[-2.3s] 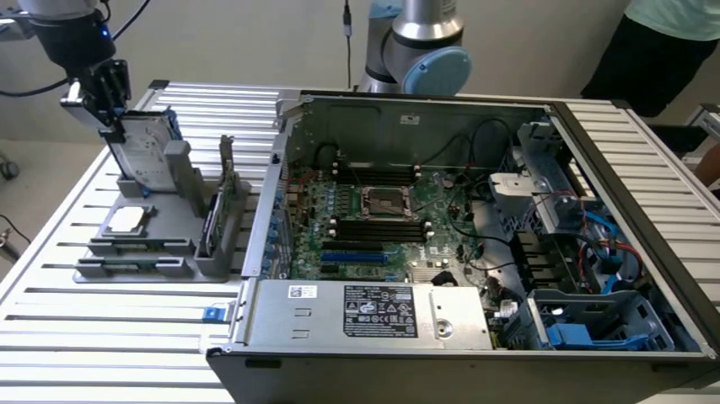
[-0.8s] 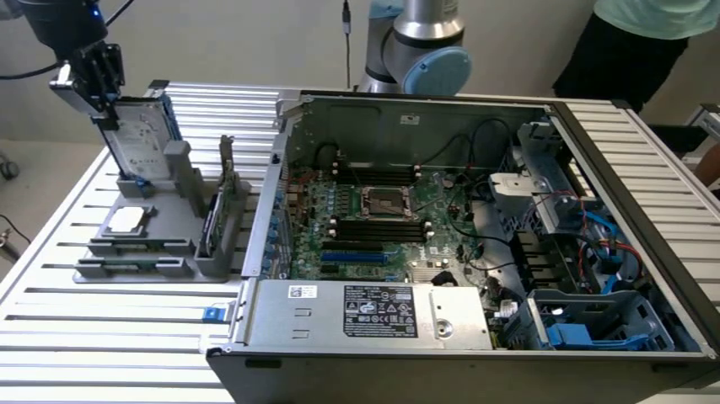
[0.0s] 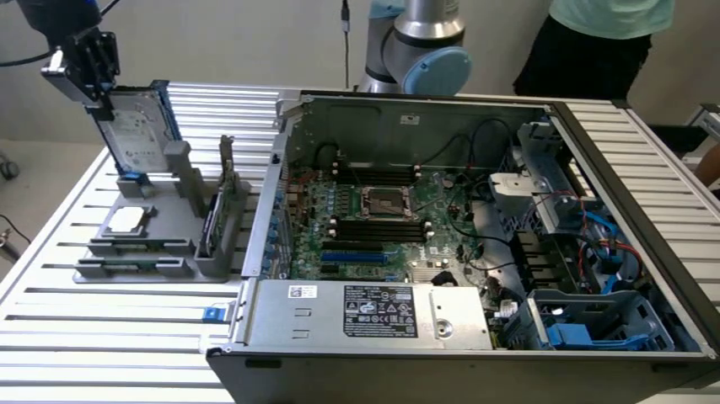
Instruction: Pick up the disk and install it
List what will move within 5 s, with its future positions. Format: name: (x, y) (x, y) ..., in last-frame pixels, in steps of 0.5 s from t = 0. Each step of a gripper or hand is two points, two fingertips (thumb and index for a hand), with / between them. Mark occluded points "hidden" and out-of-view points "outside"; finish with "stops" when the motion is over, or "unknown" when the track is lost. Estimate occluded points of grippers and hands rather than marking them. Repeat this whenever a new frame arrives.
hard disk in blue caddy: (137, 130) (134, 121) (132, 109) (132, 97) (137, 83) (147, 66) (156, 50) (170, 35) (184, 24) (200, 18) (215, 18)
black robot gripper: (103, 119)/(107, 111) (98, 109)/(102, 101) (94, 97)/(98, 89) (93, 84)/(98, 76) (98, 69)/(102, 61) (108, 49)/(112, 42) (117, 33)/(122, 25) (129, 14)/(134, 7) outside outside outside
hand on the left: outside outside outside (529, 25)/(519, 31) outside (327, 30)/(317, 35) (268, 21)/(258, 27) outside outside outside (169, 35)/(164, 42)
hand on the right: outside outside outside (604, 26)/(604, 35) (544, 30)/(545, 39) outside outside (305, 24)/(309, 31) (297, 18)/(302, 24) (294, 13)/(298, 19) (300, 12)/(304, 17)

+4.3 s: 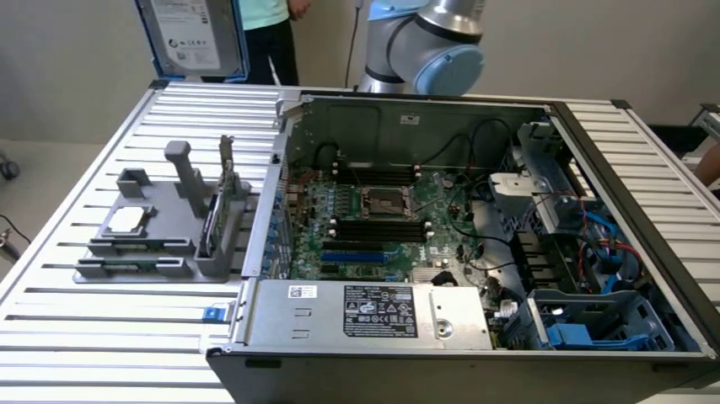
hard disk in blue caddy: (193, 18) (209, 18) (225, 20) (241, 24) (258, 28) (274, 33) (294, 37) (313, 42) (333, 47) (348, 51) (363, 55)
black robot gripper: outside outside outside outside outside (235, 4)/(237, 0) (256, 9)/(258, 4) (276, 14)/(278, 7) (297, 19)/(298, 11) (312, 24)/(313, 16) (327, 29)/(328, 20)
hand on the left: outside outside (175, 34)/(170, 41) (190, 32)/(186, 39) (205, 31)/(202, 38) (221, 29)/(217, 36) (221, 28)/(217, 36) (222, 28)/(217, 35) (223, 27)/(217, 35) (228, 28)/(222, 36) (232, 30)/(227, 37)
hand on the right: (291, 13)/(296, 19) (298, 12)/(301, 18) (306, 12)/(310, 18) (318, 14)/(322, 21) (330, 17)/(333, 23) (342, 19)/(345, 26) outside outside outside outside outside

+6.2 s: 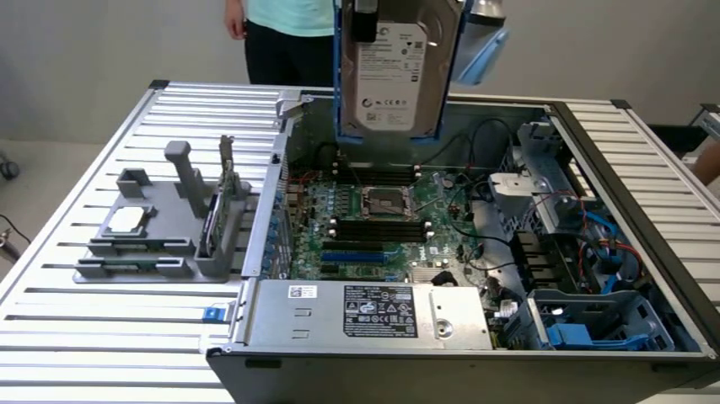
hard disk in blue caddy: (398, 65) (414, 70) (430, 75) (449, 81) (472, 87) (498, 94) (525, 103) (552, 113) (578, 123) (599, 135) (620, 147)
black robot gripper: (363, 40)/(363, 31) (379, 45)/(379, 36) (396, 51)/(395, 42) (415, 58)/(414, 49) (438, 66)/(437, 57) (465, 75)/(461, 66) (492, 84)/(488, 75) (519, 94)/(514, 84) (547, 104)/(541, 94) (573, 118)/(567, 108) (600, 132)/(593, 122)
hand on the left: (244, 33)/(238, 39) (254, 29)/(248, 36) (258, 28)/(252, 34) (257, 28)/(251, 34) (245, 31)/(241, 38) (233, 36)/(225, 47) (225, 38)/(219, 51) (219, 40)/(215, 53) (215, 42)/(210, 54) (228, 40)/(224, 51) (240, 39)/(237, 49)
hand on the right: outside outside outside outside (351, 26)/(353, 34) (343, 26)/(345, 34) (334, 24)/(336, 32) (329, 21)/(331, 28) (326, 16)/(328, 22) outside outside

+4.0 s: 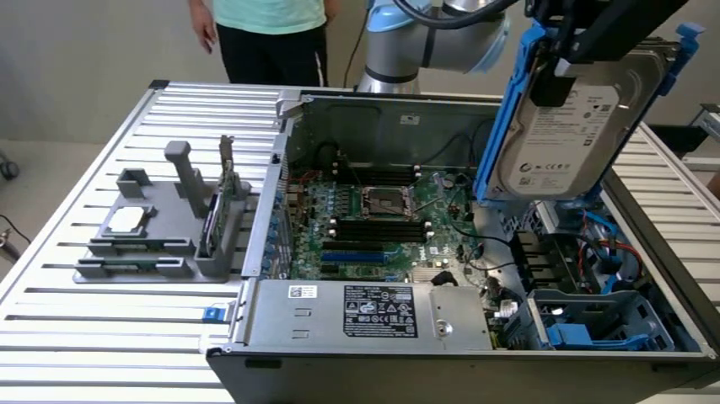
hard disk in blue caddy: (578, 123) (599, 135) (620, 147) (642, 158) (659, 177) (669, 197) (671, 215) (662, 224) (657, 228) stops
black robot gripper: (547, 104)/(541, 94) (573, 118)/(567, 108) (600, 132)/(593, 122) (627, 146)/(619, 135) (650, 168)/(641, 156) (664, 192)/(655, 179) (670, 213)/(661, 200) (662, 221)/(653, 209) (657, 225)/(648, 213) stops
hand on the left: (215, 42)/(210, 54) (228, 40)/(224, 51) (240, 39)/(237, 49) (253, 37)/(250, 47) (255, 38)/(253, 47) (255, 38)/(253, 47) (258, 38)/(256, 47) (272, 40)/(270, 49) outside outside outside

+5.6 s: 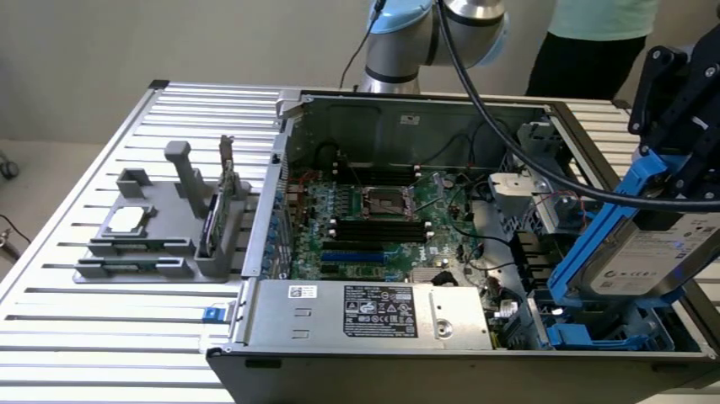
hard disk in blue caddy: (652, 231) (650, 231) (648, 232) (646, 232) (643, 234) (640, 238) (637, 242) (634, 245) (632, 248) (630, 251) (628, 254)
black robot gripper: (652, 228)/(644, 215) (650, 228)/(641, 216) (648, 229)/(639, 217) (645, 230)/(637, 217) (642, 231)/(634, 219) (639, 235)/(631, 223) (636, 239)/(628, 226) (633, 243)/(625, 230) (630, 246)/(622, 233) (627, 249)/(619, 237) (625, 252)/(617, 239)

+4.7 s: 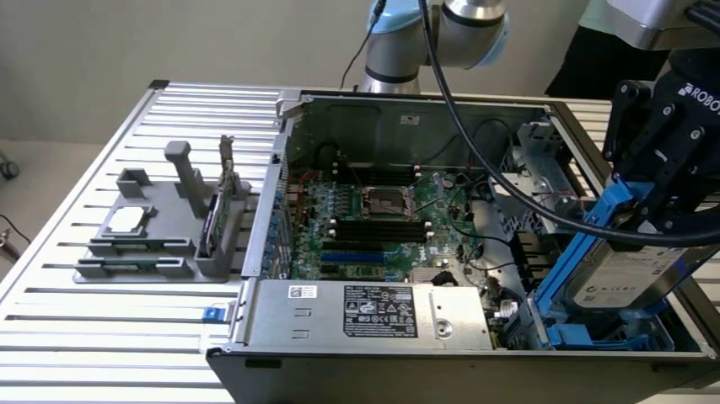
hard disk in blue caddy: (629, 252) (627, 255) (626, 258) (626, 260) (626, 262) (625, 264) (623, 267) (621, 269) (617, 274) (613, 279) (611, 283)
black robot gripper: (626, 250)/(618, 238) (624, 252)/(616, 240) (623, 254)/(615, 242) (622, 256)/(614, 244) (621, 258)/(613, 246) (620, 261)/(612, 248) (617, 263)/(609, 251) (614, 266)/(606, 254) (610, 270)/(602, 258) (604, 276)/(597, 264) (601, 279)/(594, 267)

